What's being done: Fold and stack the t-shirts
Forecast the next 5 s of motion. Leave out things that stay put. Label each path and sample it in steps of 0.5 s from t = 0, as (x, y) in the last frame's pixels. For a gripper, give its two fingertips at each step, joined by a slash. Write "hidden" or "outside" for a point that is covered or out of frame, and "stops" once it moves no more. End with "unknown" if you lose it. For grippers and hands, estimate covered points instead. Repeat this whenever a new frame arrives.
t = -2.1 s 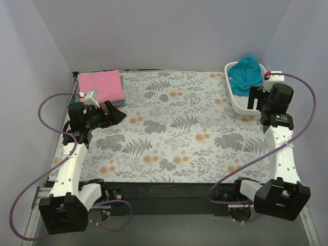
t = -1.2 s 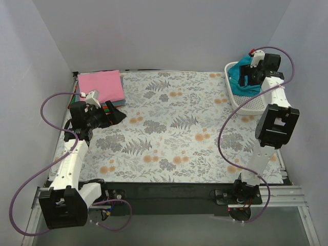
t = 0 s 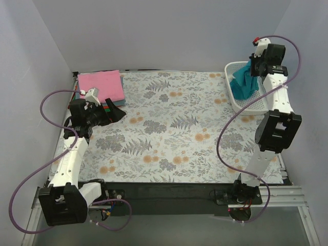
teal t-shirt: (245, 82) (227, 69) (185, 110) (181, 138) (182, 141) (182, 141) (182, 143) (182, 144) (179, 143) (174, 131) (173, 96)
robot's left gripper: (112, 116)/(125, 112) (116, 111)/(128, 110) (120, 109)/(131, 112) (125, 119)/(133, 118) (151, 143)/(160, 141) (160, 152)/(169, 152) (167, 153)/(170, 153) (167, 156)/(168, 155) (161, 153)/(162, 153) (151, 111)/(152, 111) (157, 33)/(158, 34)
robot's right gripper: (251, 70)/(251, 70) (234, 40)/(234, 40) (191, 88)/(191, 88) (194, 121)/(196, 118) (201, 119)/(207, 109) (183, 142)/(185, 131) (174, 141)/(173, 130) (169, 144)/(167, 139) (171, 125)/(171, 125) (184, 96)/(184, 96) (206, 26)/(206, 26)

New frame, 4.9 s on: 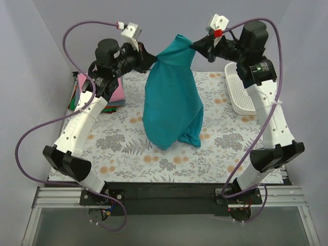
teal t-shirt: (172, 97) (182, 89) (167, 132) (167, 136) (167, 136) (166, 137) (164, 142) (167, 145) stops
robot's left gripper: (156, 57)/(157, 58) (155, 60)/(156, 61) (132, 148)/(137, 147) (142, 133)/(150, 131) (159, 123)/(164, 122) (157, 128)/(160, 127) (140, 139)/(144, 137) (135, 124)/(144, 123) (139, 108)/(148, 107) (144, 107)/(153, 106) (150, 112)/(151, 112)
robot's right gripper: (191, 44)/(191, 44) (208, 59)/(208, 59) (186, 178)/(181, 170) (200, 119)/(204, 113) (200, 120)/(203, 117) (200, 117)/(200, 117) (212, 146)/(212, 146) (214, 146)/(215, 137) (192, 134)/(196, 127) (196, 132)/(199, 127) (198, 128)/(198, 128)

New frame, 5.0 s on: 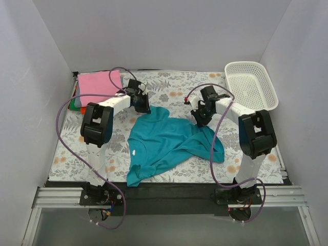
teal t-shirt: (168, 144) (176, 138) (177, 147) stops
robot's left gripper: (149, 113)/(150, 113) (133, 116)/(134, 116) (136, 136)/(139, 135) (138, 142)/(143, 140) (131, 132)/(136, 130) (130, 132)/(135, 129) (130, 131)/(135, 129) (130, 134)/(136, 132) (129, 138)/(135, 136) (130, 135)/(134, 132) (132, 132)/(133, 131)
robot's right gripper: (199, 126)/(199, 126) (214, 118)/(214, 118) (216, 140)/(219, 138) (205, 128)/(209, 123) (196, 129)/(202, 123) (201, 125)/(203, 123) (201, 121)/(205, 117) (204, 120)/(204, 120) (211, 118)/(211, 118) stops

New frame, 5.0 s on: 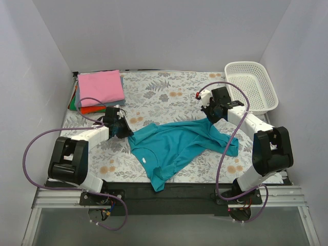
teal t-shirt: (178, 147) (170, 124) (168, 92) (186, 105) (169, 155) (169, 145) (169, 140) (169, 144) (170, 146) (172, 148) (174, 150)
robot's left gripper: (132, 134)/(133, 133) (123, 91)/(124, 90) (92, 55)/(94, 56) (57, 59)/(60, 60) (113, 79)/(114, 80) (125, 102)/(126, 102) (124, 90)/(125, 90) (122, 93)/(123, 93) (123, 105)/(124, 105) (122, 107)/(123, 107) (127, 120)/(128, 120)
robot's right gripper: (210, 119)/(210, 119) (214, 84)/(214, 84) (251, 40)/(251, 40) (300, 30)/(300, 30) (226, 72)/(226, 72) (203, 94)/(203, 94) (206, 87)/(206, 87) (208, 90)/(208, 90) (214, 95)/(214, 95) (215, 96)/(215, 96) (216, 98)/(216, 98)

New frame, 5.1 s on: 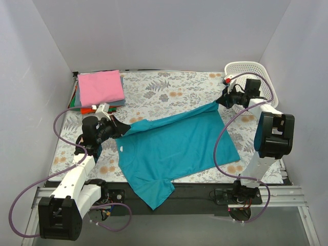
teal t-shirt: (174, 150) (175, 151) (175, 152) (175, 152) (174, 152) (174, 152) (174, 152) (176, 149) (174, 141) (171, 132) (171, 132)
robot's left gripper: (129, 126)/(130, 126) (134, 134)/(135, 134) (140, 152)/(142, 149) (143, 130)/(146, 128) (155, 143)/(158, 142) (144, 126)/(148, 125) (134, 136)/(137, 135) (134, 136)/(136, 135) (133, 128)/(134, 127) (126, 110)/(134, 108) (159, 135)/(163, 144)
robot's right gripper: (217, 101)/(217, 101) (219, 106)/(220, 106) (220, 113)/(225, 106) (215, 117)/(220, 110) (217, 116)/(223, 110) (217, 107)/(222, 103) (217, 112)/(220, 111) (218, 104)/(218, 104) (213, 97)/(213, 97) (203, 91)/(211, 85) (202, 115)/(207, 104)

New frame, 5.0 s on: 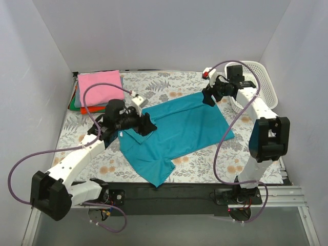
robot's left gripper: (150, 121)/(157, 127) (171, 168)/(171, 177) (160, 176)/(160, 183) (158, 182)/(158, 190) (155, 181)/(155, 188) (158, 177)/(158, 186) (158, 178)/(158, 182) (158, 179)/(158, 181) (161, 184)/(161, 186) stops
robot's right gripper: (203, 102)/(209, 92) (206, 138)/(210, 128) (207, 141)/(210, 131) (207, 141)/(211, 131) (207, 141)/(211, 131) (207, 141)/(211, 131) (207, 141)/(211, 131) (208, 141)/(211, 132) (230, 143)/(231, 131) (233, 142)/(231, 133) (232, 138)/(232, 138)

